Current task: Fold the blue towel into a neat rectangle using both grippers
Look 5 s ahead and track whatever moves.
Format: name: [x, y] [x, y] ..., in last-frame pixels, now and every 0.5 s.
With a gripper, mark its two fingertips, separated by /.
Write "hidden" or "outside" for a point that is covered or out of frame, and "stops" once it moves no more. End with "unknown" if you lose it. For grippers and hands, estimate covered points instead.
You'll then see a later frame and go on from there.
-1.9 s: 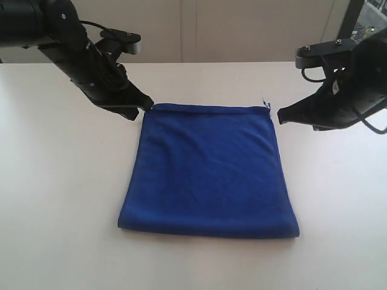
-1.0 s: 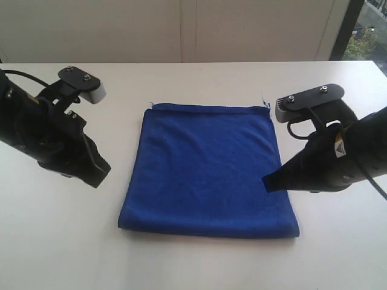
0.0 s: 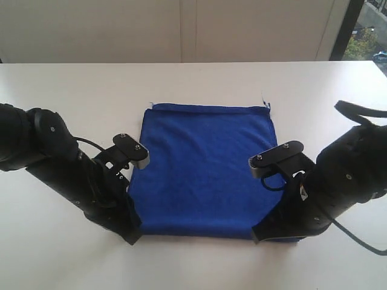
blue towel: [208, 172] [208, 172] [208, 172] [208, 172] [208, 172] [208, 172] [205, 174] [194, 197] [189, 190] [189, 177] [190, 169]
robot's left gripper: [136, 223]/[138, 224] [130, 208]/[131, 210] [124, 211]/[124, 221] [129, 208]/[125, 243] [131, 205]/[127, 243] [131, 211]/[128, 249] [131, 224]/[130, 231] [108, 264]/[107, 269] [100, 222]/[101, 226] [119, 161]/[120, 165] [114, 137]/[117, 140]
robot's right gripper: [286, 229]/[286, 229] [293, 209]/[293, 209] [296, 233]/[303, 214] [295, 241]/[298, 211] [288, 237]/[291, 205] [284, 249]/[287, 218] [285, 240]/[286, 234] [295, 239]/[295, 238] [273, 205]/[273, 204] [266, 157]/[266, 156] [252, 130]/[253, 129]

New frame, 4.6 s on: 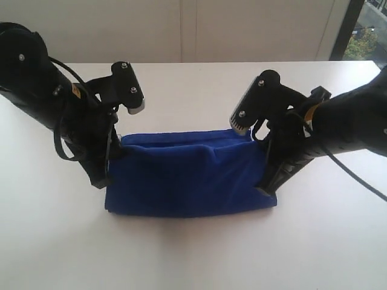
blue towel: [190, 175] [190, 167] [190, 160] [189, 156] [188, 151] [188, 153] stops
robot's left gripper: [120, 151]/[122, 155] [116, 134]/[119, 137] [121, 131]/[123, 135] [116, 124]/[118, 127] [117, 118]/[119, 121] [121, 121]/[124, 124] [113, 112]/[132, 131] [114, 116]/[124, 125] [103, 145]/[105, 146] [96, 149]/[98, 149] [117, 146]/[119, 146]
robot's right gripper: [265, 149]/[266, 148] [248, 126]/[249, 125] [260, 121]/[260, 120] [253, 120]/[254, 120] [248, 113]/[249, 112] [249, 112]/[249, 111] [241, 120]/[257, 103] [256, 117]/[265, 112] [279, 142]/[279, 141] [276, 149]/[276, 149] [270, 165]/[270, 165]

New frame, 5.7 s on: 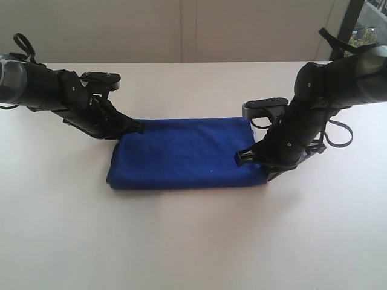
robot's left gripper: [123, 135]/[124, 135] [111, 142]/[113, 142] [73, 133]/[75, 132] [29, 150]/[32, 149] outside outside outside stops
robot's right gripper: [264, 178]/[264, 178] [270, 170]/[270, 170] [283, 135]/[283, 135] [315, 142]/[315, 142] [371, 135]/[372, 135] outside outside outside outside outside outside

